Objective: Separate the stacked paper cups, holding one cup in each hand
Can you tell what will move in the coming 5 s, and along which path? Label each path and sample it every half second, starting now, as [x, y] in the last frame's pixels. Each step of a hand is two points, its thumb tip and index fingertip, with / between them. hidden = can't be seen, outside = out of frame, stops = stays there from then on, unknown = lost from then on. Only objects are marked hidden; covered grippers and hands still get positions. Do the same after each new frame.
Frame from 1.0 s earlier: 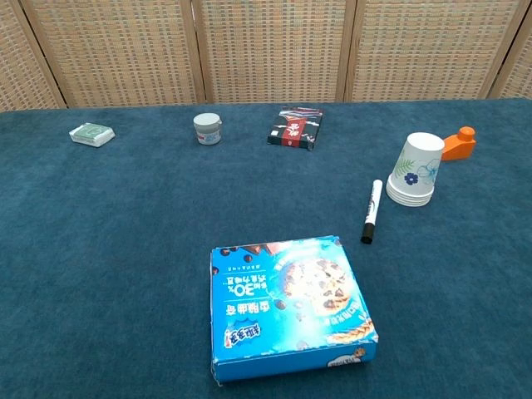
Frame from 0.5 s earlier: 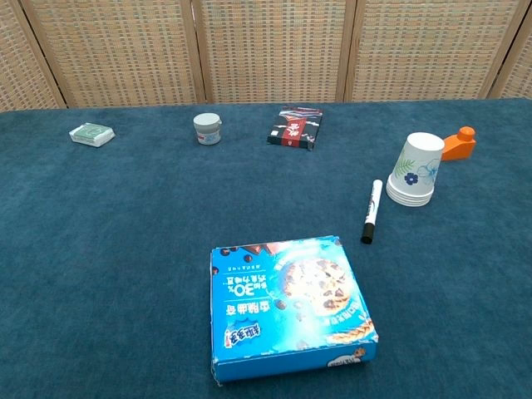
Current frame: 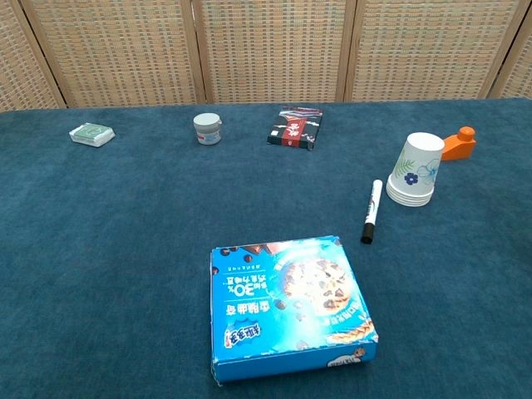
white paper cup with blue flowers: [416, 166] [416, 166] [416, 166] [416, 167] [410, 143] [382, 84] [338, 80] [307, 76] [301, 74] [297, 79] [293, 81]
nested paper cups with green print: [414, 172] [414, 172] [414, 172] [414, 173] [407, 149] [376, 90] [332, 86] [300, 81] [294, 79] [289, 83] [286, 85]
left robot hand: outside outside outside outside outside outside [83, 121]/[116, 34] [174, 106]/[198, 36] [224, 100]/[236, 47] [247, 93]/[256, 57] [250, 93]/[256, 67]
right robot hand: outside [476, 142]/[432, 69] [437, 165]/[402, 112] [428, 168]/[410, 132] [421, 144]/[411, 109] [400, 81]/[396, 38] [357, 76]/[353, 30] [327, 69]/[334, 31] [319, 66]/[332, 37] [315, 69]/[330, 43] [313, 72]/[327, 45]

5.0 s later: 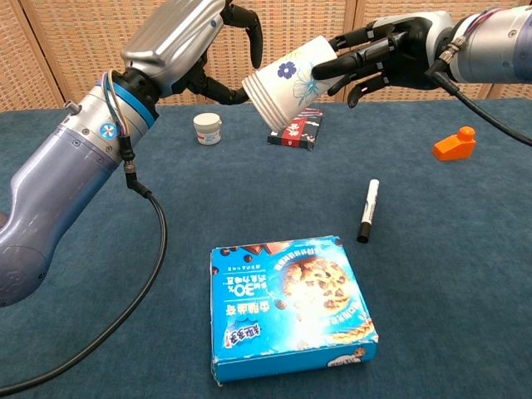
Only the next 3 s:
white paper cup with blue flowers: [293, 81] [297, 79] [298, 78] [327, 65] [372, 74] [427, 131] [435, 162]
nested paper cups with green print: [286, 85] [289, 82] [290, 81] [244, 92] [154, 86] [104, 151] [69, 180]
left robot hand: [250, 93]/[256, 67] [252, 85]/[257, 62] [253, 83]/[258, 65] [212, 80]/[220, 59] [121, 73]/[128, 56] [85, 127]/[99, 119] [69, 127]/[104, 79]
right robot hand: [313, 72]/[327, 45] [316, 71]/[332, 44] [318, 71]/[333, 44] [343, 60]/[360, 35] [387, 71]/[396, 38] [441, 134]/[433, 99] [481, 140]/[451, 69]

